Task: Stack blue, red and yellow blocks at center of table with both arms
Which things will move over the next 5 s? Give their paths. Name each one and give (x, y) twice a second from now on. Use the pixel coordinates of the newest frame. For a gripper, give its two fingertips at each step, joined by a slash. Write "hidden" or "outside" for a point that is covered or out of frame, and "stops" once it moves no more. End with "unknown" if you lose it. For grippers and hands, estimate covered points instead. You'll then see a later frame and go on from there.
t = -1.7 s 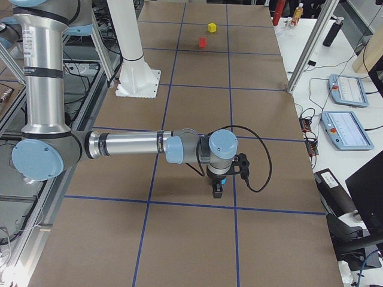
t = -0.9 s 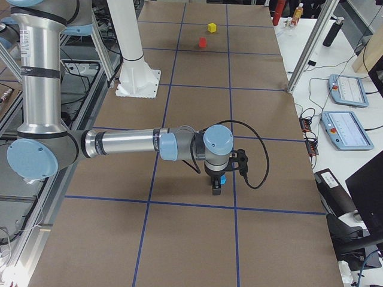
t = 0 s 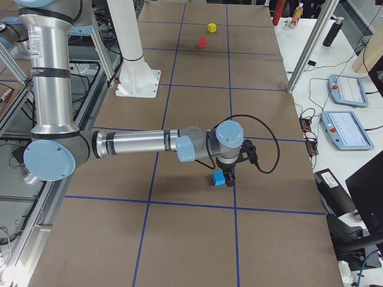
blue block: (219, 178) (219, 178) (219, 178) (219, 178) (219, 178) (219, 178) (223, 157) (229, 124) (226, 106) (220, 92) (215, 83)
robot's right gripper: (221, 163)/(227, 182) (218, 161)/(225, 178) (218, 164)/(224, 180) (219, 166)/(225, 182) (217, 169)/(223, 185) (215, 172)/(221, 186) (220, 165)/(224, 174) (230, 123)/(233, 132) (223, 85)/(224, 91) (218, 81)/(219, 86) (214, 79)/(214, 84)

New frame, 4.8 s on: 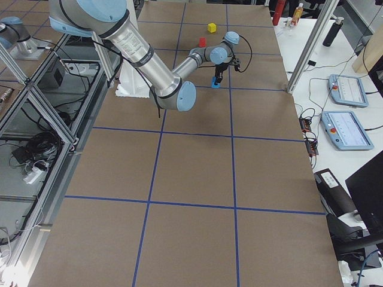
robot's left gripper: outside outside outside outside (215, 4)/(215, 9) (207, 26)/(208, 32) (205, 33)/(206, 39) (206, 35)/(206, 41) (204, 36)/(204, 43) (203, 39)/(203, 46) (201, 41)/(201, 45)
robot's right gripper: (215, 80)/(215, 85) (212, 79)/(212, 84) (212, 78)/(212, 85) (217, 74)/(217, 84) (222, 92)/(224, 103) (225, 112)/(229, 125) (230, 136)/(237, 151) (229, 146)/(235, 163) (229, 147)/(234, 165) (229, 148)/(235, 166) (229, 150)/(234, 168)

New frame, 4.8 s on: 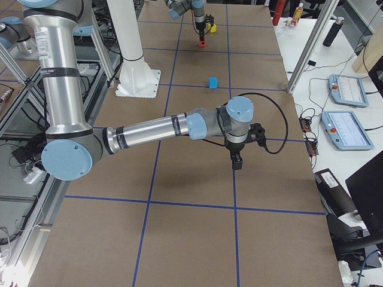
red block: (202, 42) (207, 48) (212, 53) (215, 59) (215, 66) (215, 72) (214, 76) stops
robot's left gripper: (202, 41)/(202, 46) (201, 40)/(200, 44) (208, 46)/(208, 51) (217, 58)/(218, 63) (218, 67)/(218, 72) (215, 71)/(215, 76) (214, 74)/(215, 79) (214, 75)/(215, 80) (214, 75)/(215, 80) (213, 73)/(215, 81) (214, 64)/(215, 72)
robot's right gripper: (229, 149)/(235, 167) (225, 155)/(229, 174) (222, 163)/(224, 183) (216, 169)/(219, 190) stops

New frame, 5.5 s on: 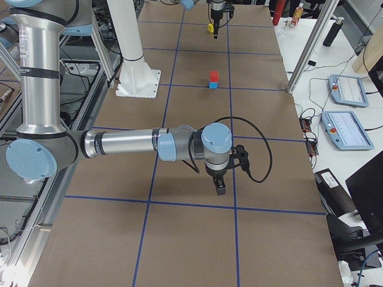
robot's left gripper: (215, 32)/(214, 40) (219, 9)/(218, 17) (219, 11)/(218, 19) (215, 13)/(217, 20) (216, 17)/(220, 22) (215, 18)/(220, 23) (213, 21)/(218, 26) (211, 24)/(215, 29) (209, 27)/(213, 32) (207, 28)/(210, 33) (208, 29)/(210, 32)

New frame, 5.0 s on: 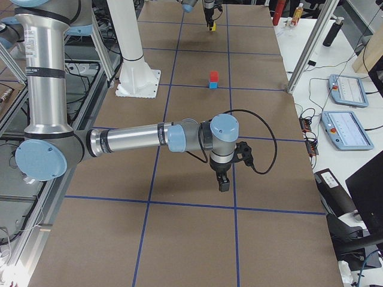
yellow block: (212, 26) (211, 34) (210, 43) (211, 53) (213, 63) (215, 68) stops
robot's left gripper: (207, 29)/(209, 32) (210, 30)/(211, 33) (209, 39)/(209, 44) (205, 55)/(204, 60) (209, 66)/(210, 71) (210, 69)/(211, 74) stops

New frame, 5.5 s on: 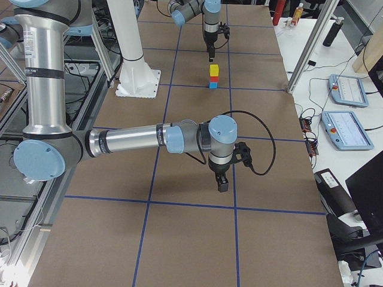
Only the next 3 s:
robot's left gripper: (208, 55)/(210, 64) (218, 28)/(218, 37) (226, 12)/(224, 19) outside/(222, 2) outside stops
robot's right gripper: (215, 169)/(221, 189) (213, 169)/(219, 189) (215, 169)/(221, 189) (214, 170)/(219, 190) (213, 172)/(218, 192) (212, 174)/(216, 194) (210, 175)/(214, 196)

